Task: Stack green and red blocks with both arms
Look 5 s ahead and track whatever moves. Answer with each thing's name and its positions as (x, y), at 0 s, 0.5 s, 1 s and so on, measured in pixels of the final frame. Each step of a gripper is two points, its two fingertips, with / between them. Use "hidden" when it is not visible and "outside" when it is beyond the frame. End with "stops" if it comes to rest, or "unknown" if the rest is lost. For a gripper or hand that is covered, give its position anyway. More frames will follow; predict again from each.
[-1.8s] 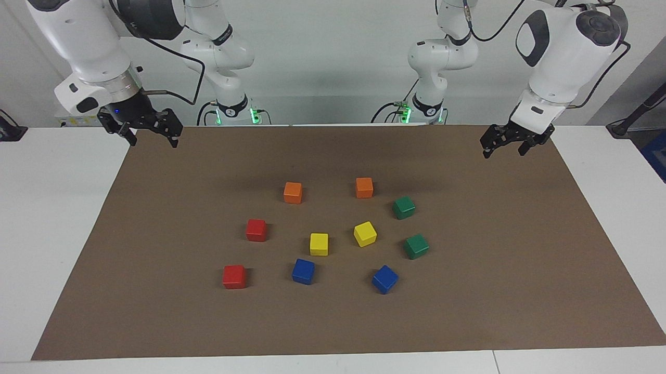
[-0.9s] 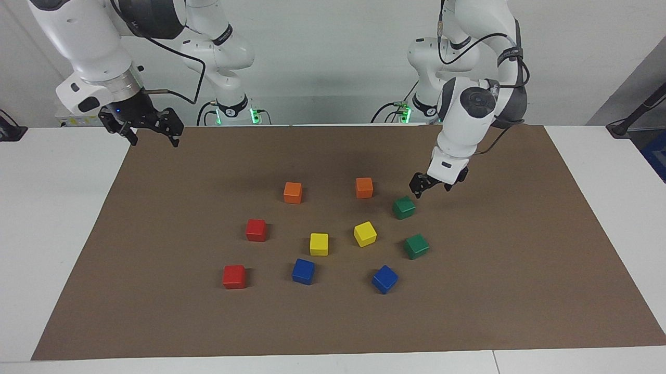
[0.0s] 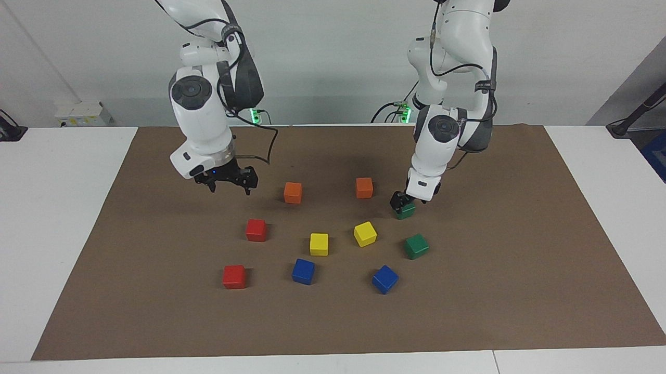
green block: (404, 208) (404, 208) (455, 209) (490, 219) (482, 222) stops
green block: (416, 246) (416, 246) (416, 246) (416, 246) (416, 246) (416, 246) (416, 246) (416, 246) (419, 243) (443, 231) (483, 215)
red block: (256, 230) (256, 230) (256, 230) (256, 230) (254, 231) (198, 231) (186, 243) (185, 246) (185, 246) (185, 246) hidden
robot's left gripper: (397, 213)/(420, 204) (397, 214)/(411, 208) (445, 212)/(461, 209) (481, 221)/(496, 219) (475, 224)/(491, 223) (474, 229)/(500, 224) (412, 250)/(436, 238) (410, 257)/(434, 244) (408, 257)/(428, 247) (436, 237)/(452, 232) (486, 216)/(503, 213)
robot's right gripper: (219, 200)/(250, 203) (229, 221)/(259, 223) (240, 228)/(269, 230) (243, 229)/(269, 231) (247, 231)/(263, 232) (192, 230)/(210, 230) (177, 243)/(194, 244) (175, 245)/(200, 246) (200, 238)/(234, 238) (208, 263)/(242, 263) (210, 274)/(243, 275)

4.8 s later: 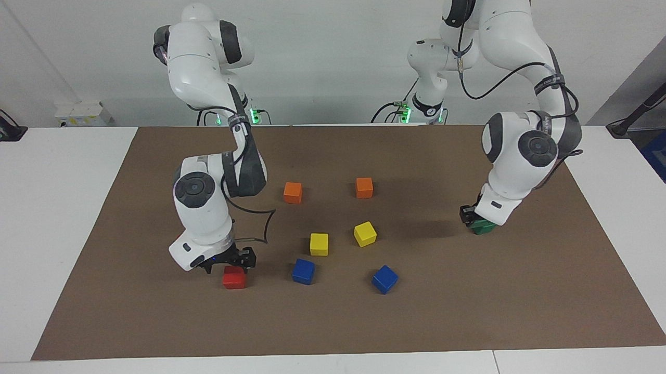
green block: (476, 216) (493, 213) stops
red block: (234, 276) (234, 276) (234, 276) (234, 276) (235, 276) (194, 253) (178, 245) stops
robot's left gripper: (475, 220)/(493, 217) (486, 218)/(502, 216) (484, 220)/(500, 217) (485, 219)/(501, 216) (484, 220)/(500, 217) (481, 219)/(507, 213) (492, 180)/(520, 175) (487, 169)/(517, 164) (485, 169)/(515, 165) (487, 166)/(517, 162) (488, 160)/(520, 156)
robot's right gripper: (210, 272)/(243, 272) (211, 278)/(243, 278) (215, 284)/(247, 284) (222, 286)/(248, 286) (227, 285)/(245, 285) (183, 259)/(203, 258) (168, 253)/(186, 253) (170, 250)/(189, 250) (173, 251)/(191, 251) (167, 250)/(197, 250) (158, 233)/(191, 233)

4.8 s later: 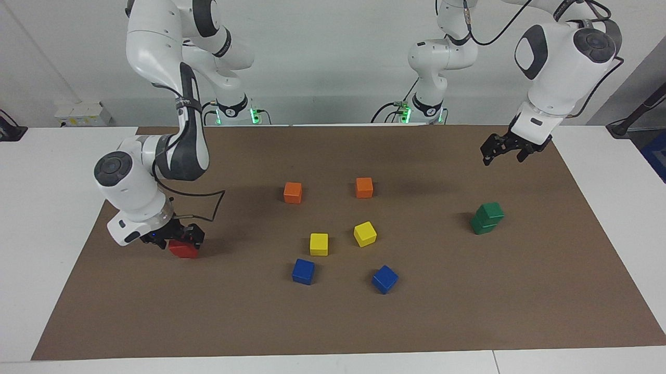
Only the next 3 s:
robot's left gripper: (488, 163)/(519, 159) (486, 157)/(518, 154) (490, 150)/(522, 146) (491, 147)/(523, 143) (491, 141)/(524, 139) stops
robot's right gripper: (165, 246)/(196, 246) (146, 198)/(181, 198) (138, 146)/(175, 146) (138, 136)/(174, 136) (130, 138)/(170, 140) (131, 142)/(170, 144) (136, 143)/(174, 144)

